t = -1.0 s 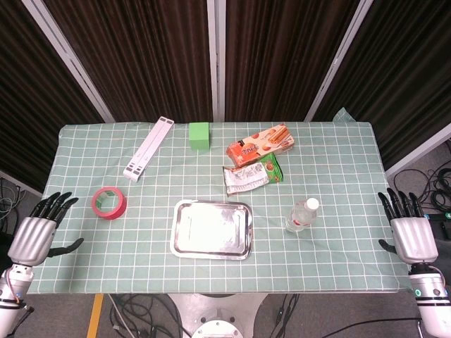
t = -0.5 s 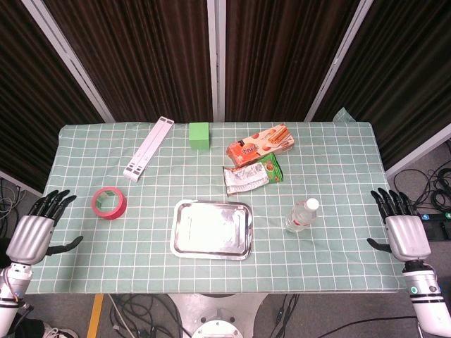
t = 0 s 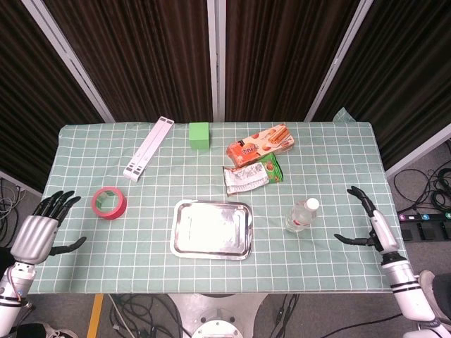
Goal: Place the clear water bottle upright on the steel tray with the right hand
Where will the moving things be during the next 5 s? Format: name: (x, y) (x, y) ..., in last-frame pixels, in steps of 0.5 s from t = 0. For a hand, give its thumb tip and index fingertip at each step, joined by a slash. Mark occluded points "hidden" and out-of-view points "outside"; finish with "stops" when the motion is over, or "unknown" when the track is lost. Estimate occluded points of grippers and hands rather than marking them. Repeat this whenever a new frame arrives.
clear water bottle: (302, 215) (302, 215) (302, 213) (299, 206) (291, 200) (282, 201) (287, 199) (278, 195) (275, 202) (242, 213) (227, 219)
right robot hand: (334, 234)/(347, 190) (293, 228)/(298, 185) (289, 221)/(293, 198) (283, 214)/(287, 198) (274, 209)/(278, 193) (266, 211)/(269, 193) (270, 209)/(273, 192) (262, 205)/(266, 188) (259, 212)/(262, 194) (229, 223)/(229, 206) (214, 230)/(214, 213)

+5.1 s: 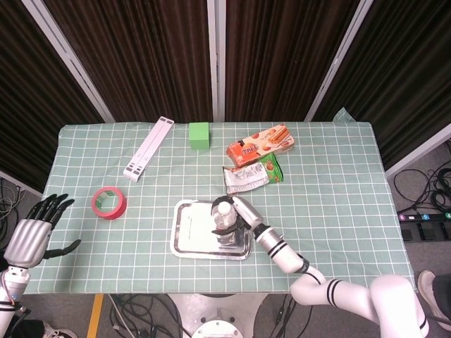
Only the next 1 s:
right robot hand: (211, 232)/(211, 214) (219, 233)/(211, 194) (285, 230)/(273, 184)

